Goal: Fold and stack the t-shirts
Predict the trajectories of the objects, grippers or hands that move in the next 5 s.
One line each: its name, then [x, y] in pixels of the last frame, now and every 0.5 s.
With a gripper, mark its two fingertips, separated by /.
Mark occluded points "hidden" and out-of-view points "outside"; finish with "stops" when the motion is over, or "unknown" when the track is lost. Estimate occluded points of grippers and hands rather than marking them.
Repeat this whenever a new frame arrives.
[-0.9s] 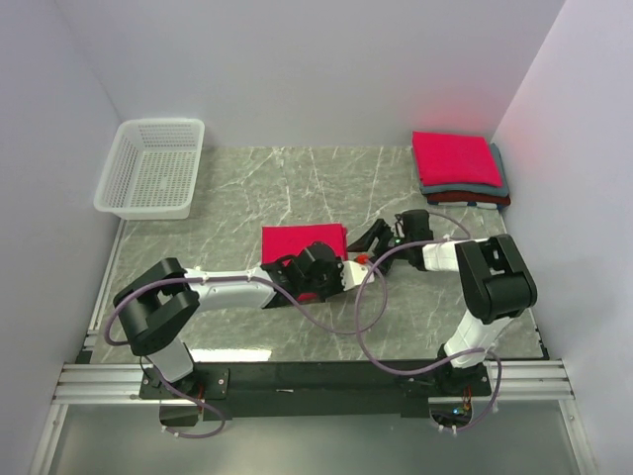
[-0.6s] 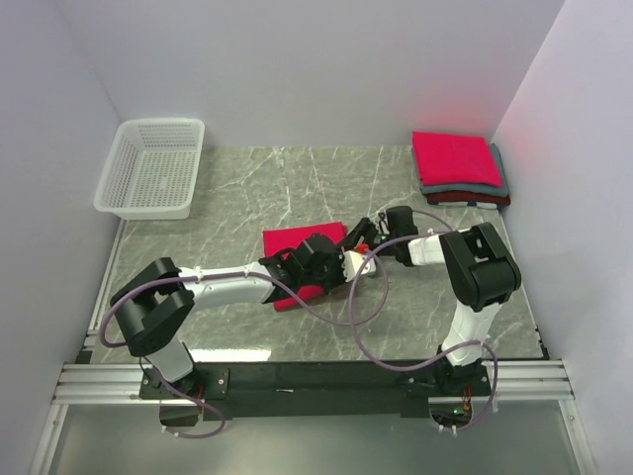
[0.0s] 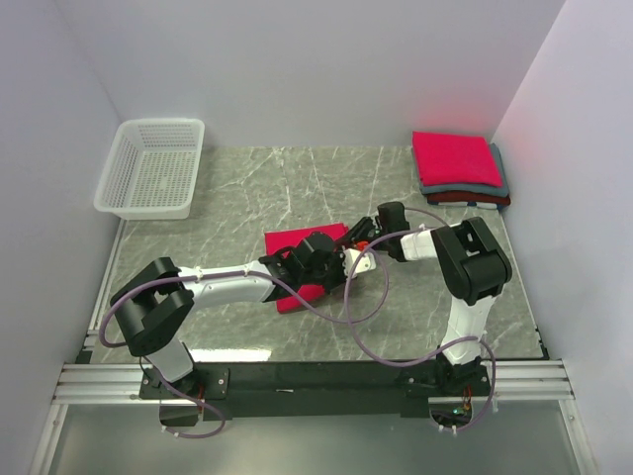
folded red t-shirt: [310, 266] [320, 265] [364, 217] [404, 172] [414, 161] [418, 147] [430, 138] [447, 140] [453, 142] [451, 145] [455, 153]
robot's left gripper: [354, 277]/[354, 277] [342, 260]/[346, 271] [287, 242]/[306, 266] [274, 250]/[296, 273] [269, 254]/[291, 277] [267, 257]/[289, 280] [268, 260]/[289, 283] [269, 266]/[289, 289] [271, 269]/[290, 292] [272, 270]/[291, 293] [268, 266]/[288, 288]
robot's right gripper: [333, 245]/[337, 252] [337, 243]/[337, 243] [369, 184]/[369, 184] [402, 147]/[402, 147] [409, 131]/[409, 131] [414, 116]/[414, 116] [430, 108]/[430, 108] [453, 102]/[453, 102] [459, 111]/[459, 111] [464, 111]/[468, 109] [464, 120]/[484, 112]

